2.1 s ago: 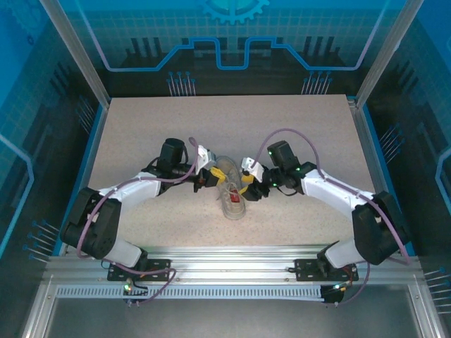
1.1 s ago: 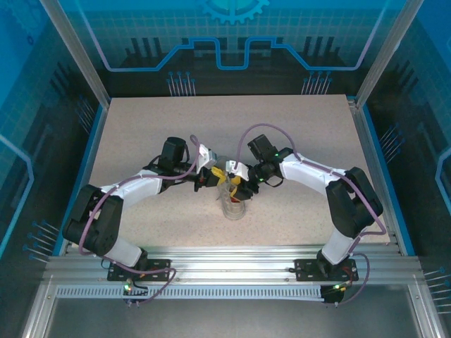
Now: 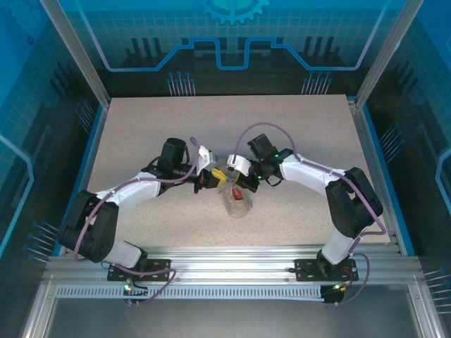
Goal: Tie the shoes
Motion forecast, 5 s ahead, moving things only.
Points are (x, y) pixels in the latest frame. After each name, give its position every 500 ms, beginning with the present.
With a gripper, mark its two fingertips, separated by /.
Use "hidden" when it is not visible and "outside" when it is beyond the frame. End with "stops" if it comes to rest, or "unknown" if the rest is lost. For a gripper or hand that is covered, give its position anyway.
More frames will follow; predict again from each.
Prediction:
robot's left gripper: (226, 179)/(226, 179) (226, 194)/(226, 194) (221, 186)/(224, 201) (229, 175)/(235, 183) (234, 175)/(238, 180) (230, 177)/(235, 183) (232, 180)/(233, 181) (234, 181)/(234, 182) stops
robot's right gripper: (237, 182)/(237, 182) (238, 178)/(238, 178) (238, 179)/(238, 179) (238, 177)/(238, 177) (241, 177)/(241, 177) (241, 180)/(241, 180) (238, 183)/(240, 180) (248, 160)/(253, 158) (243, 177)/(248, 170) (242, 186)/(245, 176) (241, 181)/(242, 177)

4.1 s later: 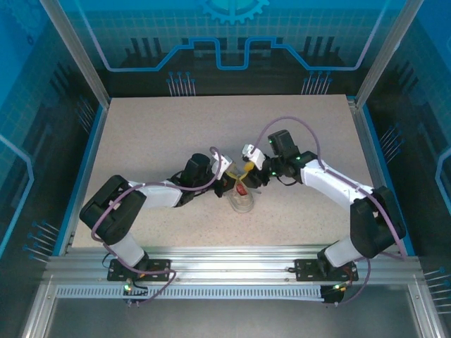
robot's left gripper: (237, 179)/(237, 179) (236, 180)/(237, 180) (236, 180)/(236, 180) (235, 180)/(235, 180) (235, 182)/(235, 182) (236, 183)/(236, 183) (236, 179)/(236, 179) (236, 179)/(236, 179) (236, 179)/(236, 179) (229, 172)/(234, 181) (231, 175)/(236, 187)
robot's right gripper: (241, 179)/(245, 170) (242, 186)/(244, 177) (240, 181)/(241, 177) (239, 182)/(241, 176) (239, 183)/(241, 175) (239, 184)/(241, 175) (242, 186)/(243, 177) stops

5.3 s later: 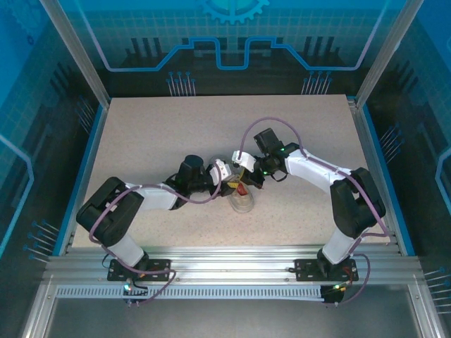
robot's right gripper: (241, 180)/(241, 180) (241, 180)/(241, 178) (250, 162)/(254, 159) (241, 168)/(244, 168) (240, 175)/(243, 175) (241, 178)/(244, 179) (240, 177)/(243, 178) (238, 177)/(241, 178) (238, 177)/(238, 177) (241, 174)/(241, 174) (241, 171)/(241, 171)

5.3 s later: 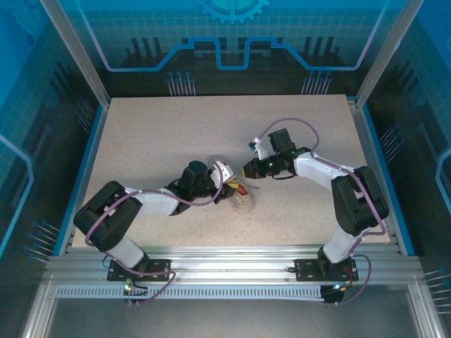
robot's left gripper: (234, 180)/(237, 186) (236, 184)/(238, 188) (233, 181)/(236, 189) (235, 184)/(235, 184) (235, 181)/(235, 181) (233, 179)/(233, 179) (232, 176)/(232, 176) (232, 175)/(232, 175) stops

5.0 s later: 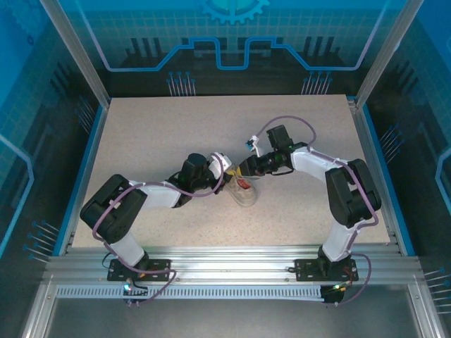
robot's right gripper: (238, 173)/(241, 173) (236, 166)/(239, 166) (236, 170)/(239, 170) (235, 173)/(239, 173) (238, 172)/(238, 172) (240, 166)/(240, 166) (237, 172)/(239, 172) (236, 174)/(239, 173) (239, 171)/(239, 171) (240, 163)/(240, 163) (239, 172)/(242, 172)

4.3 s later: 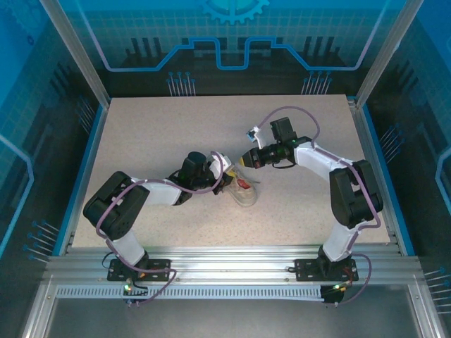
robot's right gripper: (240, 162)/(240, 162) (239, 169)/(242, 168) (237, 172)/(240, 172) (235, 174)/(238, 173) (237, 173)/(237, 173) (239, 172)/(239, 172) (238, 168)/(241, 168) (239, 167)/(242, 166) (239, 171)/(242, 170) stops

